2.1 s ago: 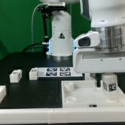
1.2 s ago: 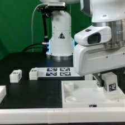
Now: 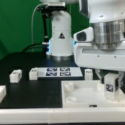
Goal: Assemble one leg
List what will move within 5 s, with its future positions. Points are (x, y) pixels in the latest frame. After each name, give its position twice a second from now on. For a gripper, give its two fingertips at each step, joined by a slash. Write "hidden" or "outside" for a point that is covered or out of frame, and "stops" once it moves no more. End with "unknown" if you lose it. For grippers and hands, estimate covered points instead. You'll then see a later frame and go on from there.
gripper: (106, 84)/(117, 85) (108, 83)/(115, 87) (105, 82)/(122, 88) (101, 85)/outside (101, 87)/(124, 84) (103, 87)/(121, 84) (106, 86)/(117, 85) (107, 85)/(116, 87) (110, 85)/(116, 88) (105, 84)/(121, 90) (103, 85)/outside

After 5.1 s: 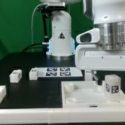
gripper: (102, 85)/outside (101, 87)/outside (105, 87)/(120, 85) (107, 86)/(118, 86) (108, 85)/(117, 87) (112, 85)/(118, 88) (108, 83)/(122, 90) (102, 85)/(124, 89) (101, 87)/outside (101, 87)/(124, 85) (107, 87)/(118, 86)

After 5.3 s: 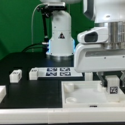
gripper: (107, 87)/(118, 86) (107, 86)/(117, 87) (110, 85)/(115, 88) (112, 84)/(114, 89) (110, 83)/(121, 91) (105, 85)/outside (102, 87)/outside (104, 88)/(120, 87) (107, 87)/(118, 88) (109, 86)/(118, 88) (112, 85)/(117, 88)

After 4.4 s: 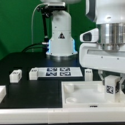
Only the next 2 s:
white square tabletop: (94, 95) (94, 95) (93, 94) (91, 93) (91, 94)
gripper: (108, 86)/(118, 88) (112, 85)/(117, 88) (115, 85)/(115, 89) (113, 85)/(112, 89) (114, 83)/(112, 91)

